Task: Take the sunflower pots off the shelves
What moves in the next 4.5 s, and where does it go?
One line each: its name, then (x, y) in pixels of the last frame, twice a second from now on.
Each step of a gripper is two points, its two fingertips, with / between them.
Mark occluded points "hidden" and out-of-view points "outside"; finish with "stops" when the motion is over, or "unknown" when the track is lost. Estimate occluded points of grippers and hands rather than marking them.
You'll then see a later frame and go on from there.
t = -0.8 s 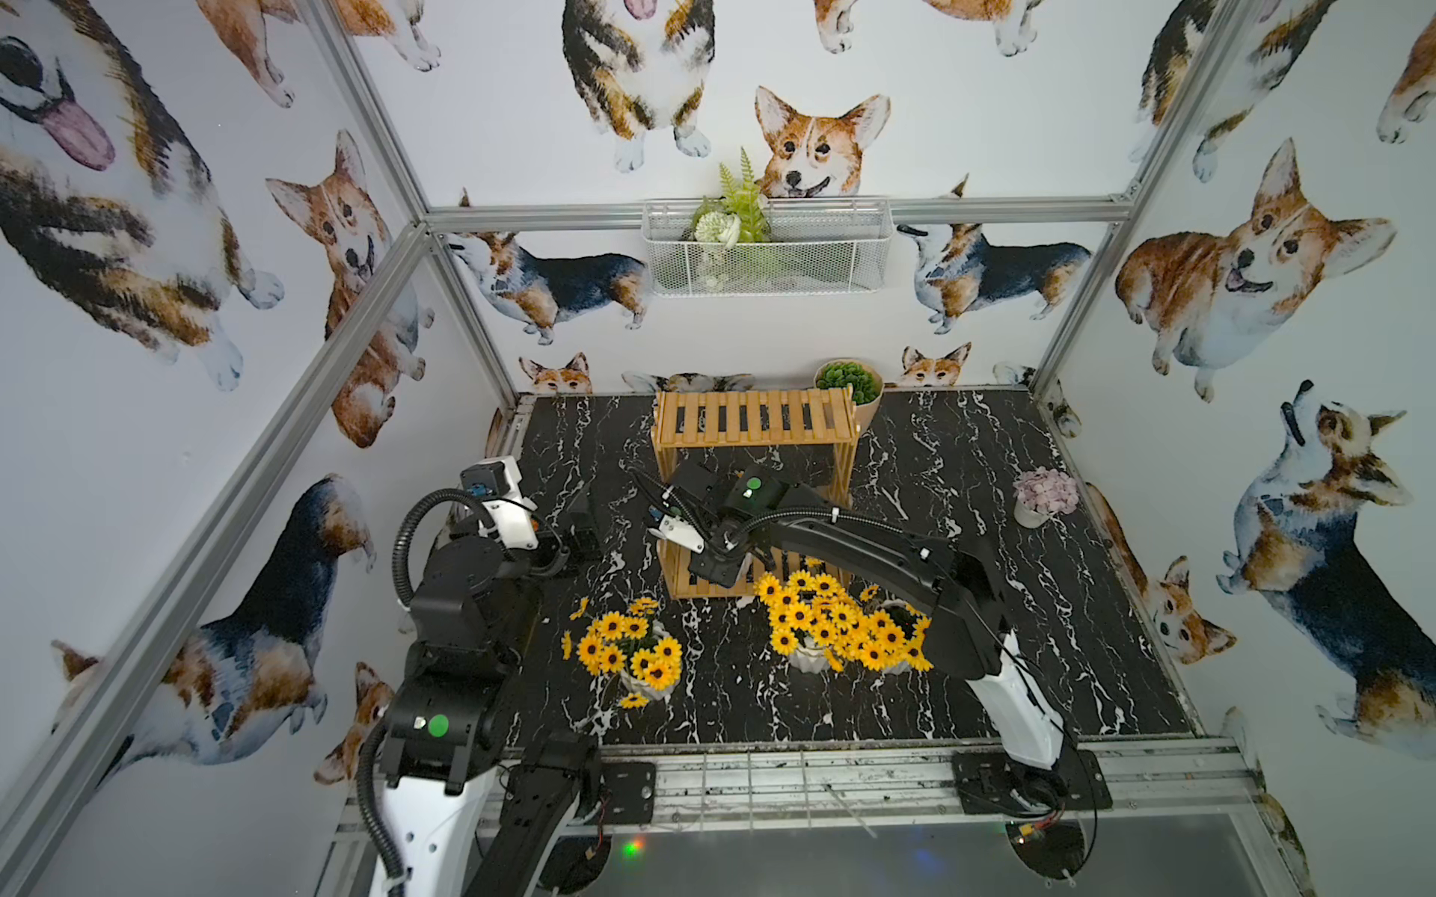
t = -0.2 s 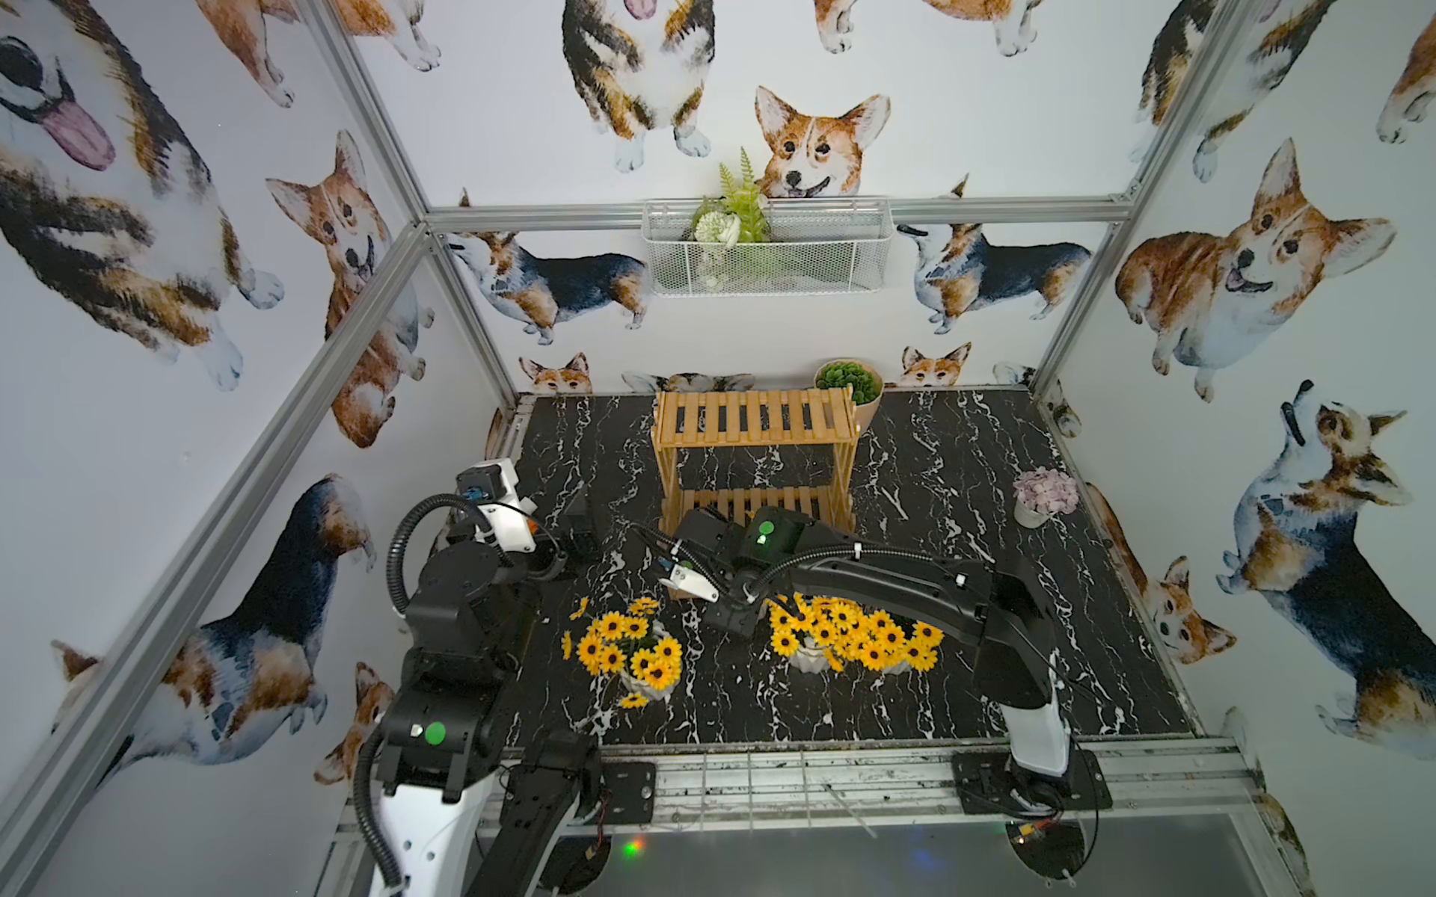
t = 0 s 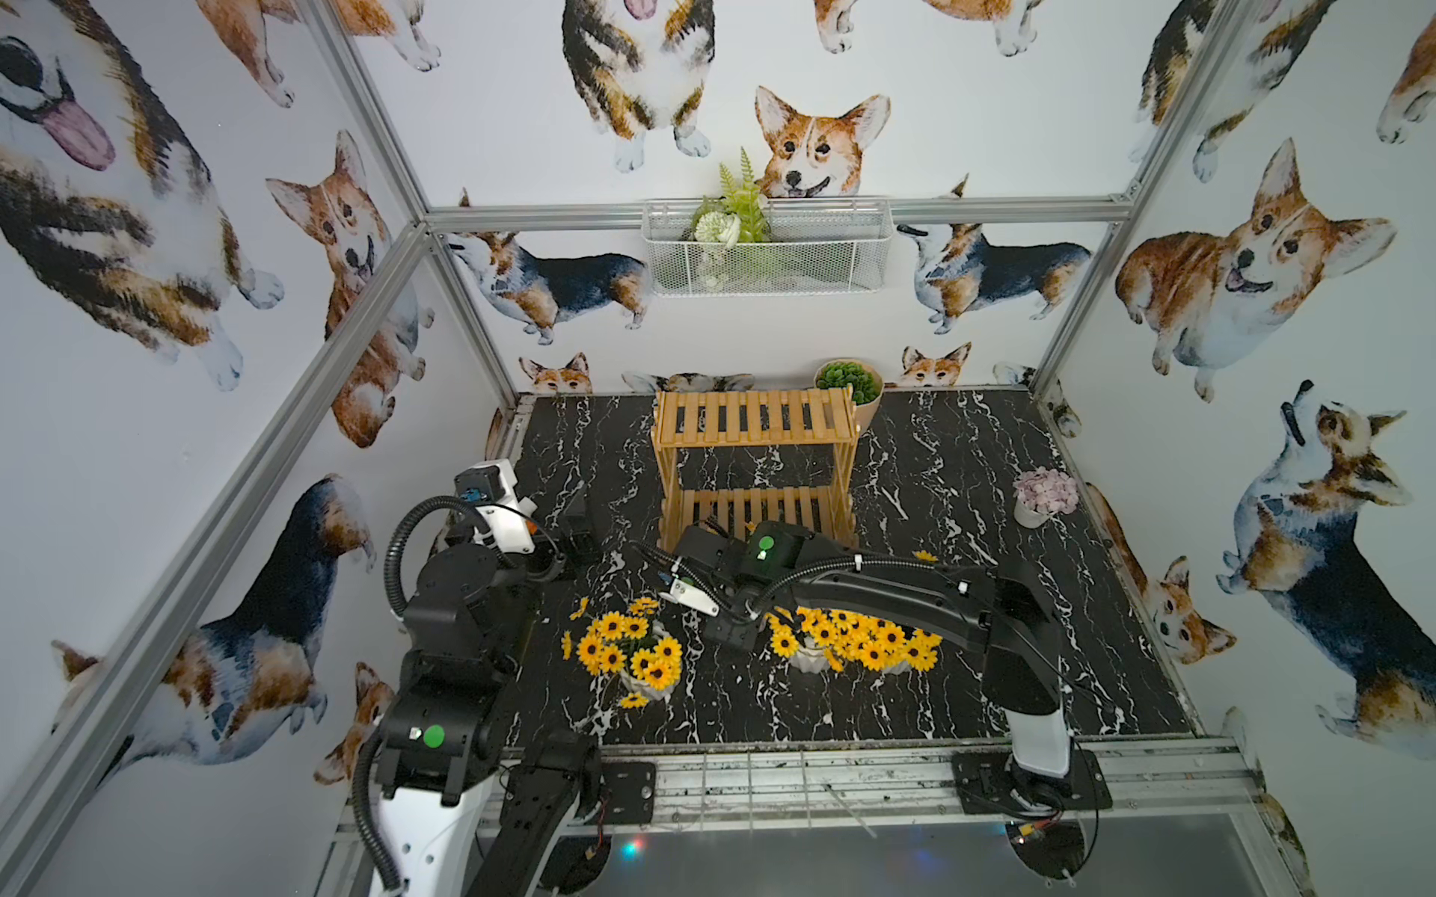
left gripper: (577, 518)/(597, 543) (575, 520)/(595, 545) (574, 520)/(595, 545) (574, 520)/(595, 545) (574, 506)/(593, 530) (573, 489)/(591, 512) (572, 480)/(591, 502) (574, 502)/(596, 525) (583, 516)/(609, 533) (598, 531)/(627, 539)
right gripper: (714, 630)/(745, 639) (715, 643)/(747, 652) (716, 649)/(747, 658) (714, 650)/(749, 659) (719, 634)/(755, 646) (726, 613)/(762, 630) (761, 585)/(793, 606) (908, 525)/(919, 551) (970, 524)/(973, 549) (964, 531)/(970, 555)

